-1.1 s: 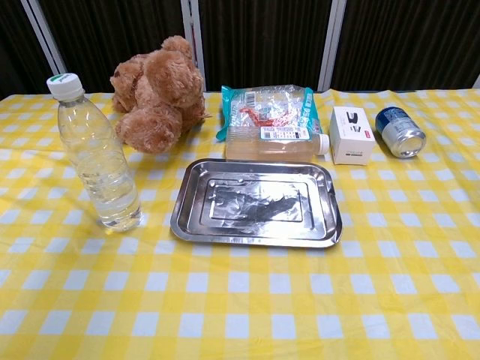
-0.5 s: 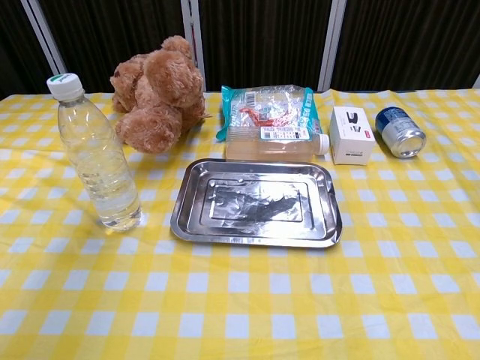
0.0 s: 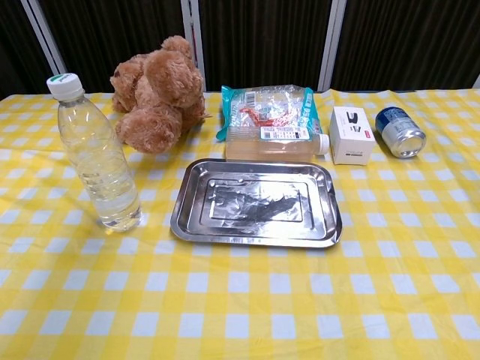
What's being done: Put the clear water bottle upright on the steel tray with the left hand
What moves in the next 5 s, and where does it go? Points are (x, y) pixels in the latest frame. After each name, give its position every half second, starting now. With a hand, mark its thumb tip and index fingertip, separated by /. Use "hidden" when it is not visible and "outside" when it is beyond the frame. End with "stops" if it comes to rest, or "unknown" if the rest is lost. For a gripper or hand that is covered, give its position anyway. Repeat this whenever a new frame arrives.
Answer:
clear water bottle: (97, 157) (97, 157) (100, 156) (105, 148) (133, 96) (201, 7) (145, 46) (131, 82) (156, 16) (94, 45) (134, 80)
left robot hand: outside (38, 195)/(48, 133) (93, 194)/(97, 146) (126, 185)/(128, 154) (139, 159)/(140, 127) outside (162, 57)/(159, 37) (151, 111)/(151, 89) (165, 10)/(164, 4) (112, 60)/(118, 29) (156, 112)/(158, 81)

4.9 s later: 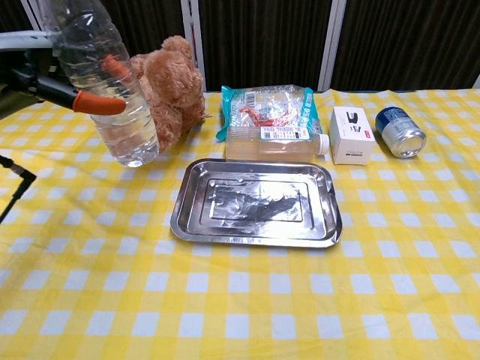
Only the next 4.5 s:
clear water bottle: (103, 76) (257, 95) (167, 78) (4, 75) (22, 93) (175, 100) (216, 114) (239, 143) (238, 153) (236, 152)
left robot hand: (125, 106)/(128, 75) (281, 134)/(275, 104) (189, 117)/(188, 86) (6, 83)/(13, 57) (39, 115)/(46, 83) (196, 142)/(195, 112) (233, 155)/(227, 123) (253, 178)/(247, 146) (254, 195)/(243, 129) (200, 192)/(199, 116)

